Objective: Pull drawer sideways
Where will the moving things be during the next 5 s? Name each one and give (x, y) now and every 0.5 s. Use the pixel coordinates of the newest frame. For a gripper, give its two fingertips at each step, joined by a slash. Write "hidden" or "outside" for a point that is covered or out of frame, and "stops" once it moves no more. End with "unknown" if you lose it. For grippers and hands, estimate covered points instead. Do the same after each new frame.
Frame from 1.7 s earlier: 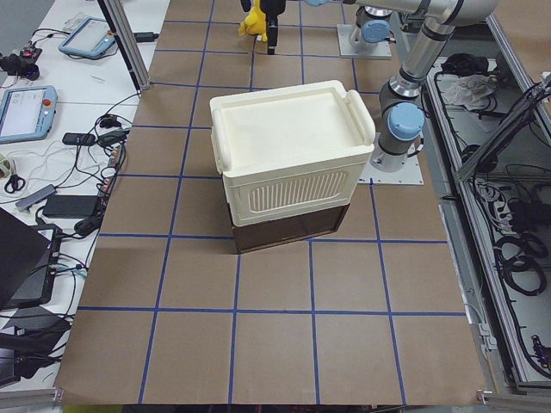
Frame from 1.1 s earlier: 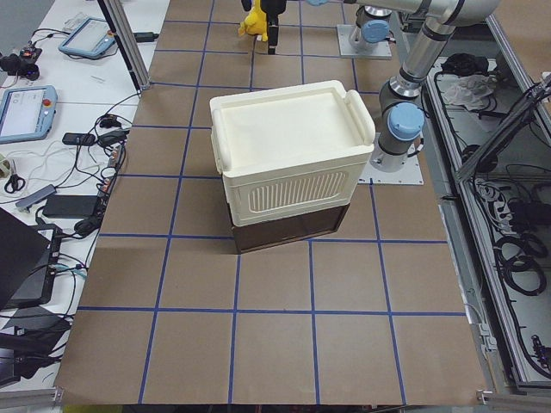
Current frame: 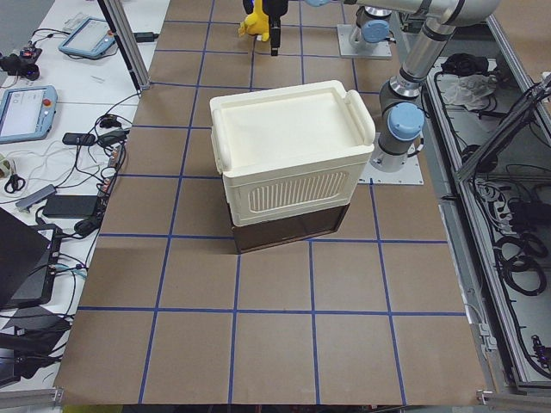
black two-finger gripper: (275, 56)/(275, 52) (278, 72)/(277, 69) (281, 89)/(280, 85) (286, 112)/(285, 108) (285, 132)/(284, 128) (283, 140)/(282, 136) (281, 145)/(280, 141) (280, 148)/(279, 144) (279, 147)/(278, 144) stops

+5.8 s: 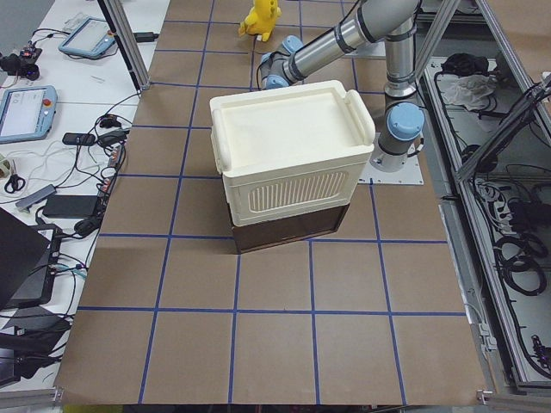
black two-finger gripper: (279, 139)/(278, 136) (279, 137)/(278, 133) (279, 134)/(278, 131) (279, 131)/(278, 127) (279, 127)/(278, 123) (279, 123)/(278, 119) (277, 99)/(276, 95) (275, 75)/(275, 72) (275, 61)/(275, 58) (275, 57)/(275, 54) (271, 57)/(271, 53)

